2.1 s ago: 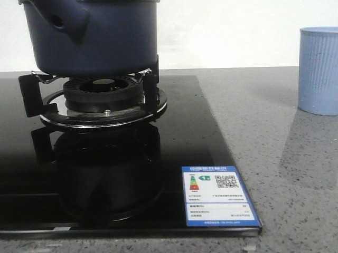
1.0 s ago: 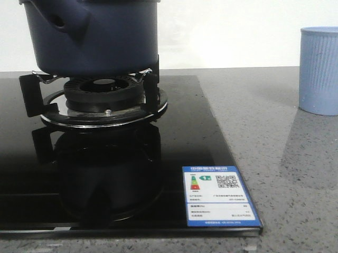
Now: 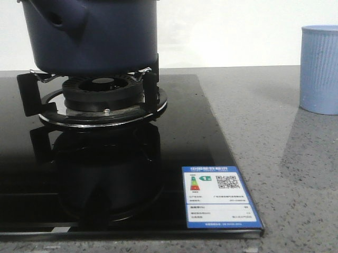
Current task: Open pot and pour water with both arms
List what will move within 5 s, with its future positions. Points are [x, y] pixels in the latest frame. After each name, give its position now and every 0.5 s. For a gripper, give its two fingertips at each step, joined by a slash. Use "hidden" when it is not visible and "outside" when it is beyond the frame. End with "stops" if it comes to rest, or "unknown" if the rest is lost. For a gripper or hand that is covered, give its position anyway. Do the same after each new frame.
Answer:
light blue ribbed cup: [324, 70] [324, 70] [324, 70] [324, 70] [324, 70] [324, 70] [324, 70] [324, 70] [325, 70] [330, 71] [334, 72]
right gripper: outside outside outside outside outside outside outside outside [304, 27]/[336, 29] [305, 46]/[337, 45] [307, 64]/[337, 61]

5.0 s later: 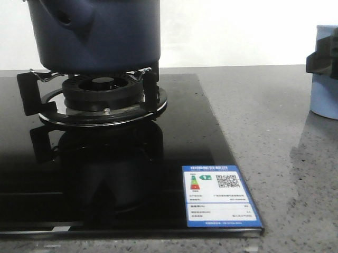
light blue ribbed cup: [334, 72] [317, 0] hidden hidden hidden hidden hidden hidden [313, 56] [312, 70] [312, 73]
right gripper: [307, 64]/[337, 61] outside outside outside outside outside outside outside [284, 54]/[322, 50] outside outside

